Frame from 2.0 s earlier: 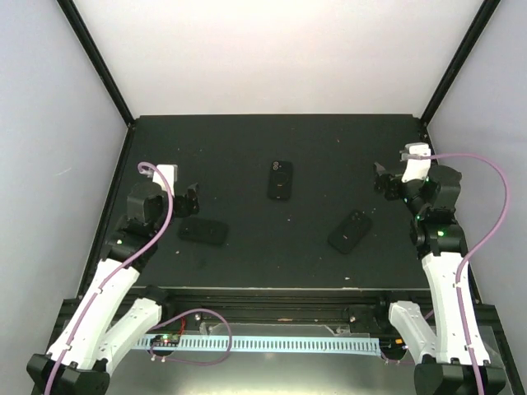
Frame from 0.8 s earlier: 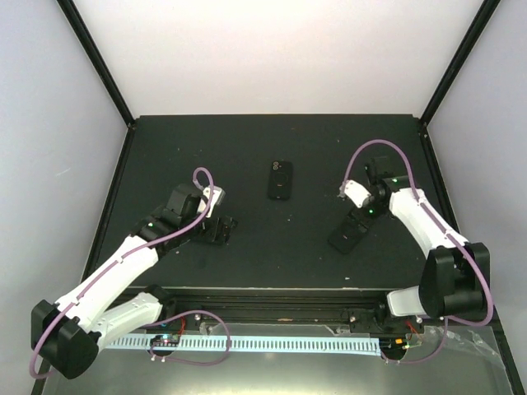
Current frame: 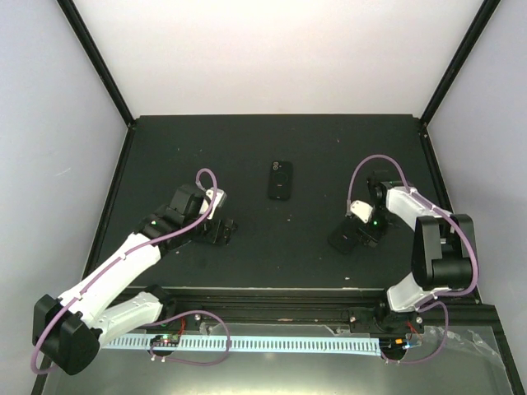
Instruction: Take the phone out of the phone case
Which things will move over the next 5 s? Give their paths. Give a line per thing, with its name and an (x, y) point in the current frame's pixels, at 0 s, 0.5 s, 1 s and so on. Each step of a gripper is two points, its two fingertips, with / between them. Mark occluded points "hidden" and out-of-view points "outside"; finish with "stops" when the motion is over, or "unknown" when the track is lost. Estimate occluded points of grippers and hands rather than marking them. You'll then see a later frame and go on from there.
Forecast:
black phone case: (350, 231) (350, 231) (328, 230) (311, 229) (311, 229) (311, 229) (311, 229) (311, 229) (305, 234) (286, 248) (270, 257)
black smartphone with glossy screen: (350, 231) (350, 231) (328, 230) (311, 229) (311, 229) (311, 229) (311, 229) (311, 229) (305, 234) (286, 248) (270, 257)
left gripper: (237, 224)/(232, 230) (237, 224)/(232, 230) (242, 225)/(237, 231) (257, 227)/(251, 234) (287, 229)/(276, 237) (317, 231)/(300, 240) (328, 231)/(306, 236) (326, 231)/(301, 229) (319, 238)/(293, 231) (299, 252)/(277, 239) (286, 258)/(264, 245)
right gripper: (344, 222)/(361, 239) (343, 221)/(361, 238) (334, 205)/(349, 218) (333, 190)/(348, 203) (346, 186)/(356, 204) (358, 183)/(364, 205) stops

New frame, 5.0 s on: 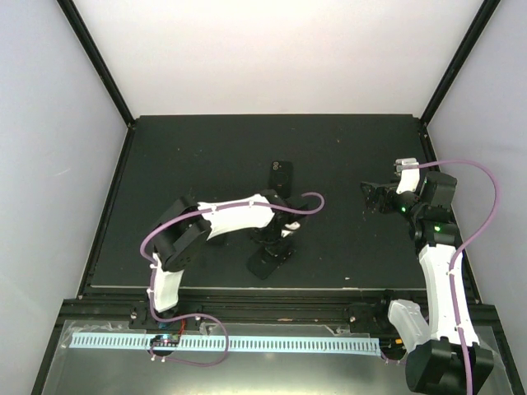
black phone case: (269, 258) (268, 258) (275, 248) (290, 222) (277, 216) (283, 221) (286, 220) (289, 217) (290, 211) (303, 186) (306, 182)
black smartphone with glossy screen: (269, 258) (268, 258) (275, 248) (290, 222) (277, 216) (283, 221) (286, 220) (289, 217) (290, 211) (303, 186) (306, 182)
left gripper: (285, 258)/(263, 245) (284, 258)/(263, 245) (289, 249)/(269, 237) (295, 221)/(286, 221) (272, 203)/(286, 225) (278, 204)/(289, 230) (281, 204)/(291, 229) (284, 201)/(295, 225) (279, 196)/(293, 219) (269, 187)/(287, 196) (296, 173)/(303, 179)
right gripper: (361, 182)/(366, 206) (361, 182)/(366, 206) (360, 183)/(366, 206) (347, 191)/(354, 217) (320, 207)/(320, 235) (294, 215)/(299, 243) (290, 211)/(294, 240) (290, 211)/(292, 241) (290, 209)/(288, 235) (298, 202)/(295, 210) (303, 195)/(299, 204)

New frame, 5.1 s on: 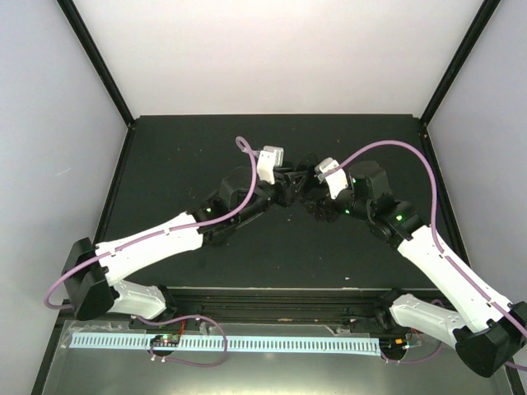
black phone case: (306, 181) (305, 183) (285, 200) (268, 218) (271, 221) (273, 221) (272, 219) (271, 221) (271, 224) (271, 227) (271, 229)
black smartphone with glossy screen: (306, 181) (305, 183) (285, 200) (268, 218) (271, 221) (273, 221) (272, 219) (271, 221) (271, 224) (271, 227) (271, 229)
left gripper: (303, 170)/(307, 174) (304, 168)/(307, 173) (282, 187)/(281, 193) (267, 208)/(263, 214) (271, 212)/(266, 217) (272, 216)/(267, 221) stops
right gripper: (305, 193)/(301, 202) (303, 196)/(300, 204) (296, 208)/(294, 223) (291, 222)/(290, 240) (291, 228)/(288, 238) (289, 228)/(286, 235) (288, 228)/(285, 234) (288, 229)/(286, 236) (290, 233)/(287, 242) (291, 240)/(288, 249) (292, 248)/(289, 257)

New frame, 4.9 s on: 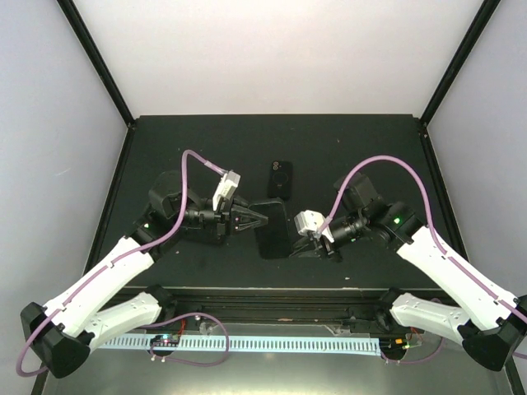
black phone case: (271, 229) (273, 234) (270, 233) (268, 222) (268, 221) (272, 221) (277, 219) (288, 210) (301, 203) (317, 210) (325, 218)
black smartphone with glossy screen: (271, 229) (273, 234) (270, 233) (268, 222) (268, 221) (272, 221) (277, 219) (288, 210) (301, 203) (317, 210) (325, 218)
left gripper: (268, 218)/(263, 222) (271, 221)/(267, 225) (268, 219)/(264, 223) (266, 210)/(263, 215) (265, 211)/(261, 216) (268, 211)/(264, 216) (272, 208)/(268, 214) (271, 195)/(268, 201) (260, 180)/(257, 189) (291, 232)/(284, 239) (315, 238)/(309, 247)
right gripper: (291, 247)/(289, 256) (293, 253)/(291, 262) (290, 249)/(287, 257) (289, 231)/(287, 241) (291, 219)/(289, 234) (292, 217)/(292, 227) (295, 216)/(295, 223) (303, 210)/(304, 217) (311, 208)/(312, 215) (324, 212)/(325, 219) (331, 214)/(332, 221)

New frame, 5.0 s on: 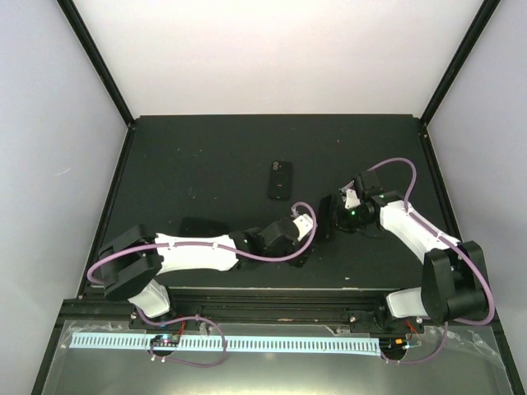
black phone case: (325, 218) (322, 220) (318, 218) (314, 216) (312, 212) (310, 203) (315, 196) (326, 192) (362, 173) (379, 185) (374, 193)
black smartphone with glossy screen: (325, 218) (322, 220) (318, 218) (314, 216) (311, 212) (308, 204) (293, 203) (269, 210) (253, 217) (257, 224) (261, 226)
left gripper: (317, 239)/(311, 248) (319, 234)/(312, 244) (310, 225)/(313, 237) (303, 218)/(313, 230) (301, 215)/(311, 223) (299, 211)/(308, 216) (285, 208)/(294, 212) (264, 205)/(272, 210) (249, 209)/(257, 214) (254, 217)/(262, 222) (259, 218)/(267, 223)
right gripper: (332, 214)/(333, 221) (328, 215)/(329, 222) (325, 213)/(327, 220) (322, 211)/(325, 218) (321, 207)/(323, 214) (318, 202)/(320, 209) (323, 198)/(325, 204) (334, 193)/(335, 201) (366, 176)/(367, 183) (386, 180)/(388, 187) (385, 181)/(389, 193)

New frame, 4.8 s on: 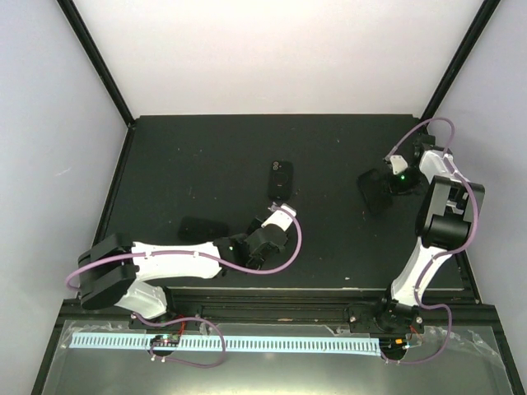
black smartphone with glossy screen: (259, 226) (276, 213) (300, 195) (299, 199) stops
black cased phone with ring on back: (280, 180) (280, 180) (280, 180) (280, 180) (280, 180) (280, 180) (280, 180) (278, 181) (268, 185) (257, 190) (254, 192)
left gripper: (257, 219)/(265, 224) (274, 210)/(282, 215) (296, 200)/(303, 204) (296, 206)/(305, 209) (292, 197)/(301, 205) (292, 183)/(283, 183) (292, 181)/(272, 177) (290, 179)/(269, 175) (280, 180)/(259, 176) (270, 182)/(249, 178) (267, 184)/(245, 179)
right gripper: (384, 183)/(386, 190) (381, 189)/(385, 205) (373, 200)/(378, 220) (377, 186)/(380, 210) stops

